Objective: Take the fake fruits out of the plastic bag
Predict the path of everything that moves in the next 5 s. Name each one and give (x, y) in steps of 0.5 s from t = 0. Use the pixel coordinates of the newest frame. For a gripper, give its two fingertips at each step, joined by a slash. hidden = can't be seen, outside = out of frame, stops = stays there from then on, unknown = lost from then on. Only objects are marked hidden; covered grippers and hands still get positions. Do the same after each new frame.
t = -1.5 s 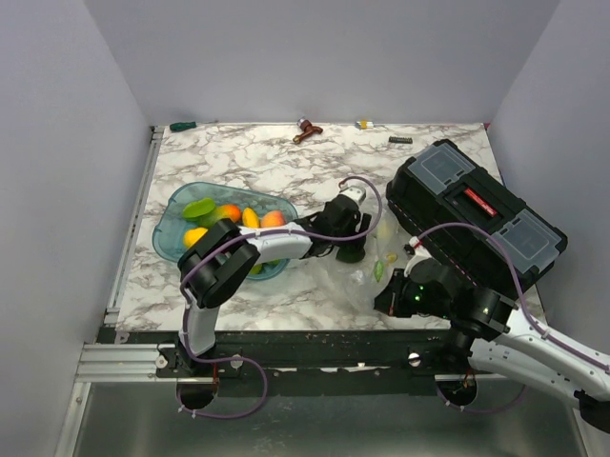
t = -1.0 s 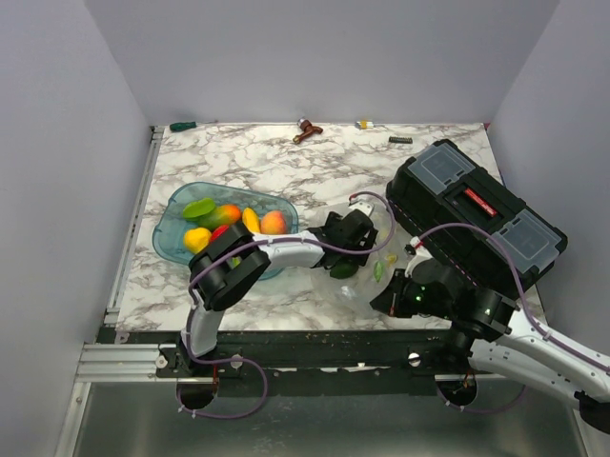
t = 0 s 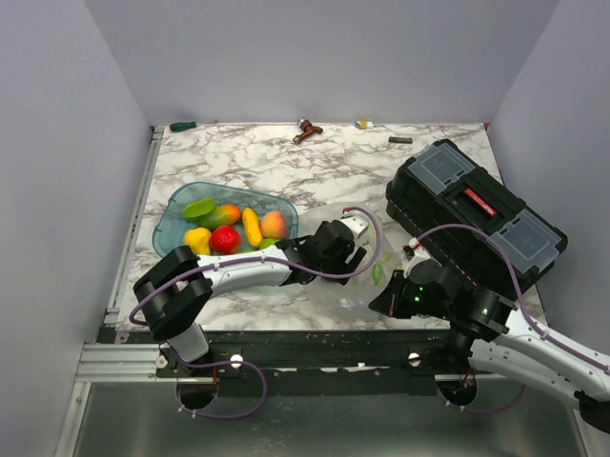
dark green avocado: hidden hidden hidden hidden (332, 282) (341, 287) (347, 290) hidden hidden hidden hidden
clear plastic bag: (351, 259) (353, 257) (355, 255) (357, 253) (358, 256) (358, 264) (358, 270) (357, 270) (356, 270) (353, 264) (351, 259)
robot's left gripper: (329, 252)/(350, 269) (331, 261)/(347, 276) (337, 252)/(349, 262) (346, 249)/(355, 258) (351, 258)/(357, 259) (348, 254)/(358, 256) (334, 243)/(354, 253) (363, 289)/(369, 296) (358, 264)/(372, 276) (334, 247)/(358, 265) (318, 243)/(342, 260)
robot's right gripper: (371, 305)/(371, 305) (370, 304)/(370, 304) (369, 304)/(369, 304) (366, 303)/(366, 303) (370, 293)/(373, 293) (366, 289)/(375, 290) (371, 302)/(371, 302) stops

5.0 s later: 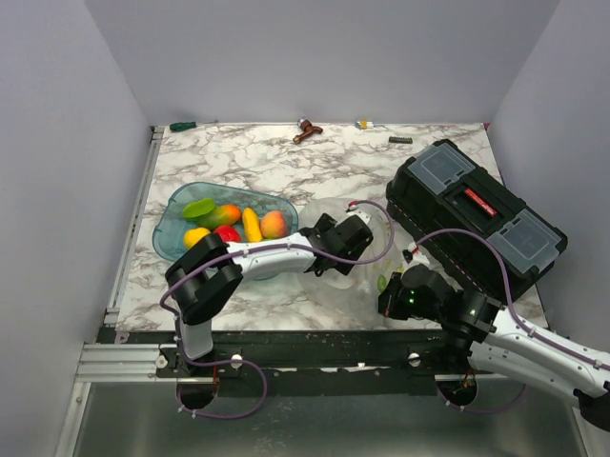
clear plastic bag: (351, 259) (351, 261) (351, 263) (349, 261) (361, 257) (362, 276) (362, 277) (360, 276) (358, 274) (365, 282) (367, 283)
robot's left gripper: (317, 243)/(342, 260) (312, 239)/(338, 256) (314, 246)/(338, 263) (354, 267)/(367, 279) (337, 259)/(355, 274) (333, 271)/(349, 282) (345, 292)/(357, 301) (340, 290)/(350, 296) (328, 266)/(345, 276) (359, 283)/(373, 295) (340, 281)/(360, 296)
robot's right gripper: (371, 305)/(371, 305) (368, 306)/(368, 306) (368, 304)/(368, 304) (363, 305)/(363, 305) (376, 257)/(376, 257) (364, 293)/(364, 293) (360, 301)/(360, 301) (362, 298)/(362, 298) (363, 299)/(363, 299) (365, 301)/(365, 301) (369, 300)/(369, 300)

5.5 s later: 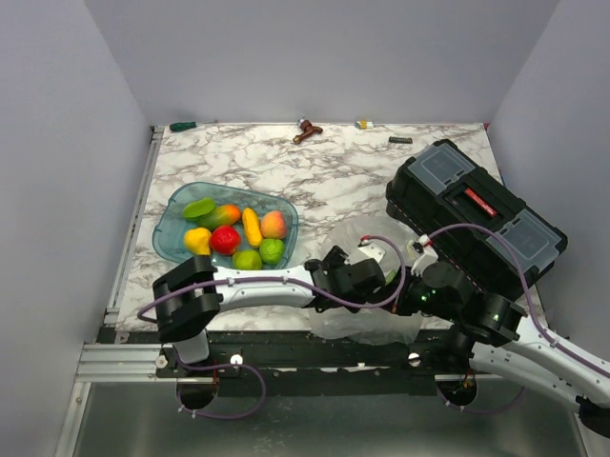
dark green avocado: hidden hidden (333, 242) hidden hidden hidden hidden hidden (345, 239) (314, 227) (265, 203)
clear plastic bag: (367, 282) (362, 270) (356, 257) (353, 255) (352, 254) (354, 255) (353, 253) stops
robot's left gripper: (328, 275)/(353, 294) (331, 257)/(331, 257) (326, 222)/(326, 222) (314, 232)/(329, 235) (326, 252)/(335, 257) (321, 249)/(333, 255) (322, 233)/(340, 242) (321, 235)/(333, 242) (330, 242)/(338, 246) (332, 269)/(339, 273) (271, 215)/(281, 216)
robot's right gripper: (370, 298)/(370, 298) (373, 299)/(373, 299) (370, 311)/(370, 311) (359, 306)/(359, 306) (355, 301)/(355, 301) (355, 300)/(355, 300) (355, 300)/(355, 300) (355, 300)/(355, 300) (355, 299)/(355, 299) (361, 296)/(361, 296) (362, 295)/(362, 295)

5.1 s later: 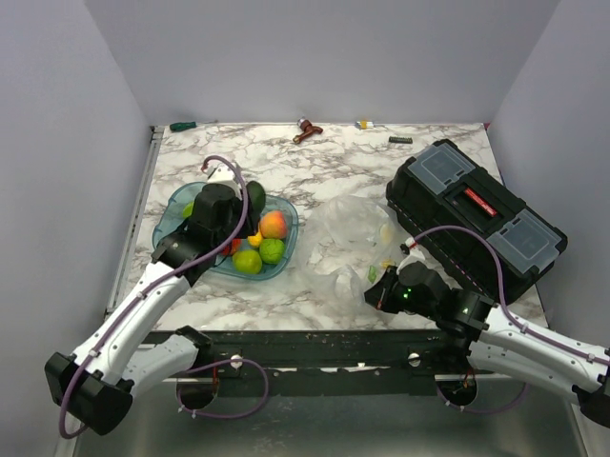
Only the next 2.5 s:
dark green avocado: (254, 198) hidden hidden (234, 238) stops
red apple: (225, 239) (224, 242) (220, 246) (211, 249) stops
robot's left gripper: (249, 216)/(259, 216) (233, 235)/(243, 232) (229, 237)/(251, 229) (199, 212)/(229, 206) (121, 214)/(160, 214) (80, 230)/(121, 230)
robot's right gripper: (362, 295)/(362, 295) (363, 294)/(363, 294) (364, 280)/(365, 281) (373, 248)/(396, 250) (435, 207)/(465, 208) (478, 202)/(501, 202)

